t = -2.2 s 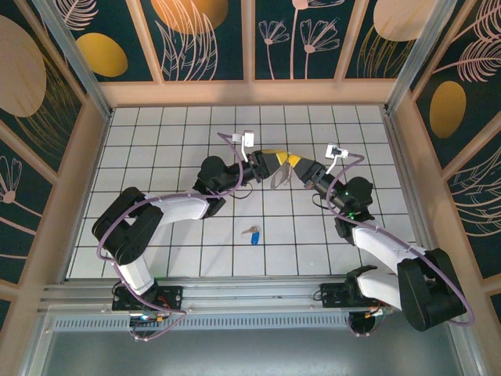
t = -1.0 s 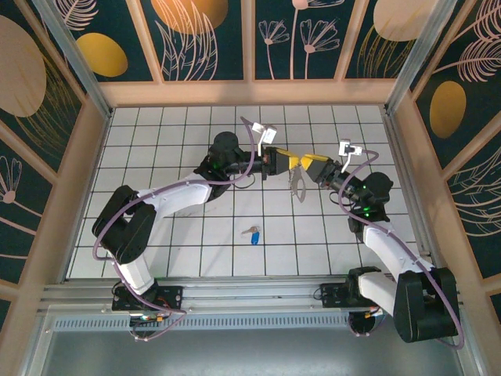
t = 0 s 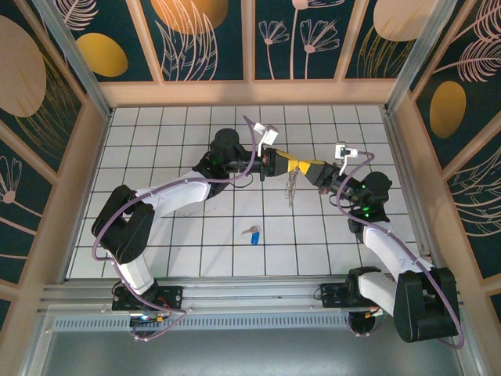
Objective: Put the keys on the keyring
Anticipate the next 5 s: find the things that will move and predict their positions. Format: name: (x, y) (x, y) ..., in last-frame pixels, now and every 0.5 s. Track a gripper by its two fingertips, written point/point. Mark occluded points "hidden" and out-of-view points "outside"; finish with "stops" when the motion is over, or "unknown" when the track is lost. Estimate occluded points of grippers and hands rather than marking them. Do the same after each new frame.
metal keyring with ring-lined plate: (293, 184) (290, 179) (289, 176) (290, 177) (292, 178) (293, 181) (295, 184) (293, 177) (291, 171) (289, 172) (288, 173)
robot's left gripper: (296, 162)/(297, 162) (283, 148)/(287, 153) (285, 154)/(287, 156) (288, 154)/(289, 156) (291, 154)/(291, 154) (296, 156)/(297, 157) (297, 161)/(297, 161) (292, 153)/(295, 158) (282, 151)/(284, 153) (287, 155)/(288, 157) (288, 156)/(289, 158)
robot's right gripper: (301, 163)/(301, 163) (302, 160)/(302, 159) (300, 151)/(300, 151) (296, 152)/(296, 152) (300, 150)/(301, 150) (310, 155)/(312, 154) (301, 162)/(302, 161) (300, 161)/(300, 161) (302, 154)/(302, 154) (298, 155)/(298, 155) (297, 155)/(297, 155)

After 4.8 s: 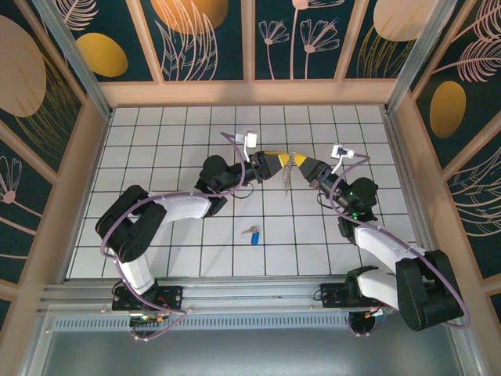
metal keyring with ring-lined plate: (288, 173) (287, 173) (287, 174) (285, 172) (281, 170) (272, 164) (257, 156) (251, 158) stops
robot's left gripper: (287, 155)/(288, 157) (289, 158)/(290, 159) (290, 159)/(290, 159) (290, 158)/(290, 158) (289, 158)/(289, 158) (263, 149)/(264, 149) (254, 145)/(255, 145) (249, 148)/(249, 148) stops
robot's right gripper: (297, 156)/(297, 156) (297, 155)/(297, 155) (297, 154)/(297, 154) (297, 154)/(297, 154) (296, 154)/(298, 154) (301, 173)/(306, 174) (274, 215)/(282, 215) (256, 225)/(265, 223) (253, 227)/(259, 225) (256, 227)/(257, 227) (258, 229)/(261, 227)

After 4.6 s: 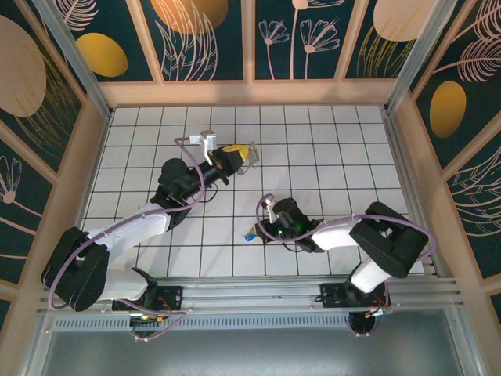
metal keyring with ring-lined plate: (249, 157) (250, 158) (250, 159) (250, 160) (254, 161) (262, 164) (269, 170) stops
key with blue tag: (251, 234) (252, 234) (252, 234) (252, 234) (278, 199) (285, 175) (283, 171) (280, 170) (277, 170) (280, 169) (284, 170)
robot's left gripper: (246, 148)/(246, 148) (247, 149)/(247, 149) (248, 150)/(248, 150) (249, 150)/(249, 150) (252, 151)/(252, 151) (263, 155)/(263, 155) (273, 164)/(273, 164) stops
robot's right gripper: (256, 227)/(257, 227) (259, 229)/(262, 228) (261, 232)/(264, 230) (262, 231)/(262, 231) (286, 191)/(287, 191) (293, 167)/(293, 167) (291, 162)/(291, 162) (282, 161)/(282, 161) (282, 162)/(282, 162) (288, 160)/(288, 160) (286, 166)/(286, 166)

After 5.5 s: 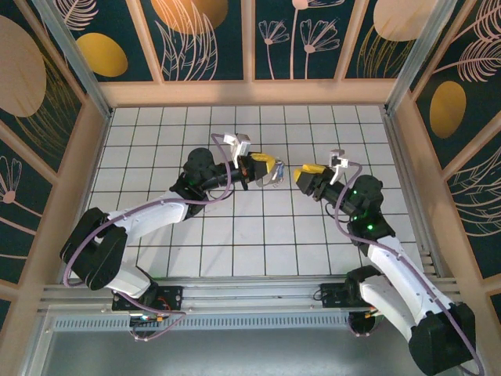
robot's left gripper: (274, 160)/(274, 161) (274, 156)/(274, 156) (274, 155)/(274, 155) (276, 155)/(276, 155) (277, 154)/(277, 154) (278, 150)/(280, 151) (263, 139)/(272, 144) (269, 144)/(277, 153) (279, 156)/(280, 158) (279, 155)/(280, 155) (275, 152)/(275, 152)
robot's right gripper: (296, 170)/(303, 167) (293, 165)/(300, 161) (295, 149)/(300, 147) (288, 149)/(292, 148) (284, 149)/(285, 148) (285, 147)/(285, 146) (287, 149)/(287, 149) (283, 152)/(283, 152) (283, 152)/(283, 152) (284, 151)/(286, 149) (292, 159)/(297, 156)

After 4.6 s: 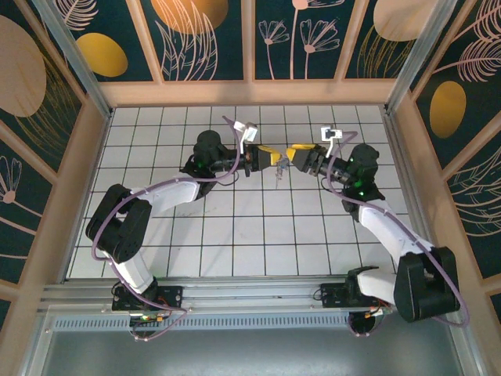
metal keyring with ring-lined plate: (280, 169) (277, 170) (274, 171) (271, 172) (261, 174) (262, 169) (275, 168) (279, 170) (277, 169) (272, 169) (272, 167)
key with blue tag: (284, 163) (283, 161) (282, 159) (281, 157) (275, 161) (272, 161) (276, 161) stops
robot's left gripper: (279, 155)/(279, 155) (275, 151)/(275, 151) (276, 152)/(276, 152) (276, 151)/(276, 151) (275, 152)/(275, 152) (271, 149)/(271, 149) (272, 146)/(272, 146) (276, 148)/(276, 148) (275, 147)/(275, 147) stops
robot's right gripper: (288, 150)/(292, 147) (291, 160)/(296, 156) (280, 161)/(285, 156) (282, 161)/(282, 161) (272, 169)/(272, 169) (285, 167)/(289, 162) (293, 145)/(298, 144) (281, 143)/(284, 141) (280, 146)/(282, 145) stops

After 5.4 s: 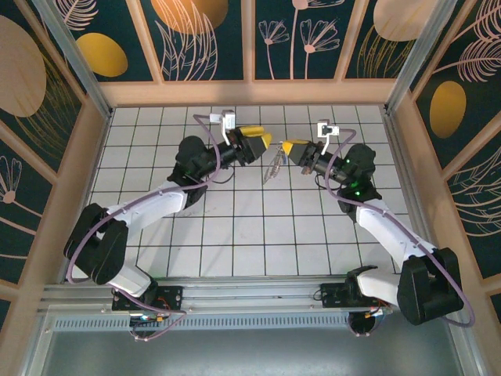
metal keyring with ring-lined plate: (274, 164) (273, 166) (275, 164) (276, 165) (276, 167) (275, 166) (275, 166) (277, 165) (273, 163) (267, 161) (261, 159)
key with blue tag: (283, 157) (282, 157) (282, 159) (281, 160) (280, 159) (281, 158) (280, 159) (282, 158) (279, 157) (275, 155) (272, 154)
robot's left gripper: (264, 130)/(270, 136) (270, 132)/(276, 141) (274, 140)/(278, 147) (277, 141)/(279, 145) (277, 143)/(278, 147) (277, 145)/(277, 145) (276, 149)/(276, 149) (276, 144)/(276, 144) stops
robot's right gripper: (285, 143)/(285, 143) (282, 142)/(282, 142) (282, 144)/(282, 144) (281, 144)/(281, 144) (281, 144)/(282, 144) (282, 143)/(282, 142) (294, 149)/(299, 146) (291, 161)/(297, 158) (280, 157)/(284, 155) (279, 159)/(279, 159) (266, 167)/(266, 166)

